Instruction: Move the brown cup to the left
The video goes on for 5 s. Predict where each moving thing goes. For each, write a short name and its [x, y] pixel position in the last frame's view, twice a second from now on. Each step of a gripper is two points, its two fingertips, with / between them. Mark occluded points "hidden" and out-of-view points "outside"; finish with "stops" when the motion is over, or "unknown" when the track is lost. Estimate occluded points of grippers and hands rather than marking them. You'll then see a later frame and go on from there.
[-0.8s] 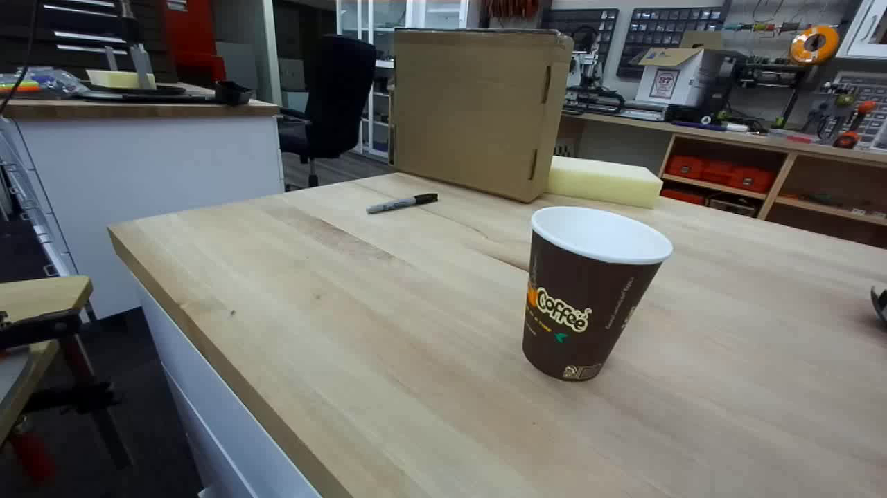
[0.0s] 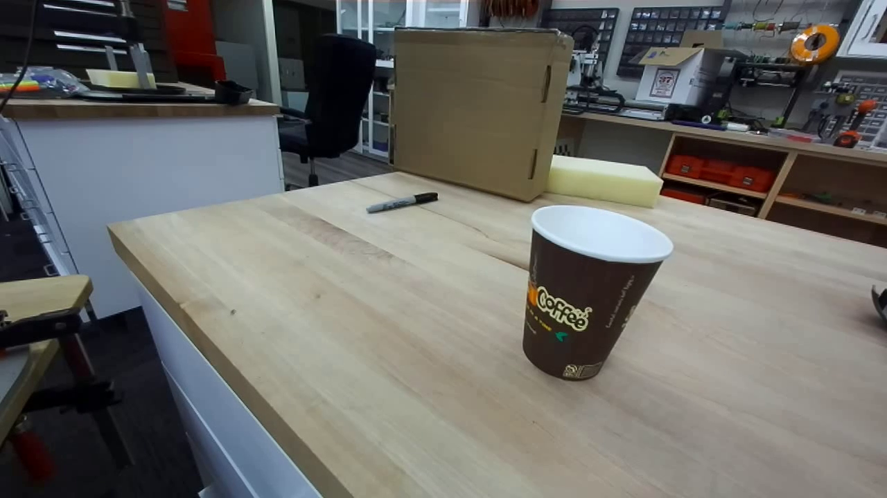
brown paper coffee cup: [589, 289] [589, 289] [589, 289] [589, 289] [589, 289] [589, 289] [580, 285] [550, 280] [536, 261] [504, 210] [436, 169]
gripper: outside outside outside [492, 23]/[486, 14] [518, 197]/[507, 160] [574, 214]/[534, 189] [545, 241]/[522, 211] [521, 253]/[514, 239] [523, 235]/[521, 233] [504, 183]/[502, 181] [419, 145]/[418, 144]

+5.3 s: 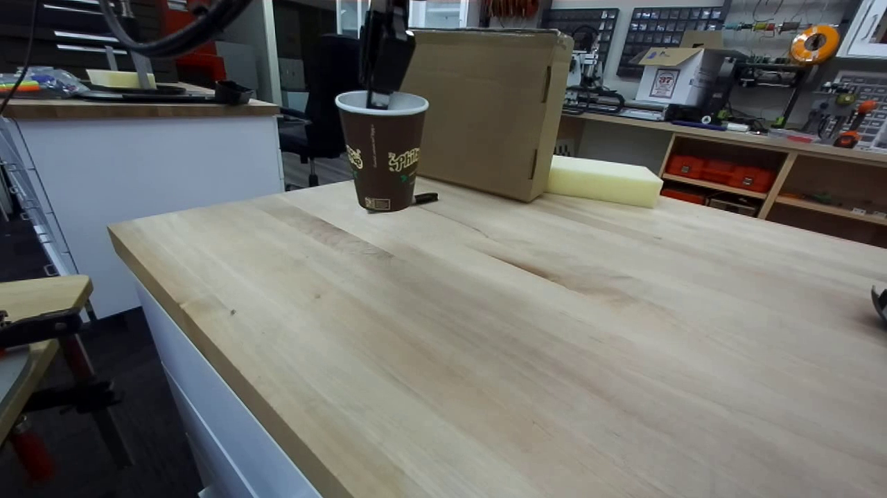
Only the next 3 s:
brown paper coffee cup: [383, 149] [340, 157] [310, 166] [316, 163] [311, 166] [305, 169] [301, 172]
gripper: [375, 129]/[374, 128] [331, 138]/[330, 136] [302, 148]/[301, 147] [306, 146]/[305, 145] [324, 144]/[314, 136] [401, 98]/[376, 98] [437, 20]/[417, 41]

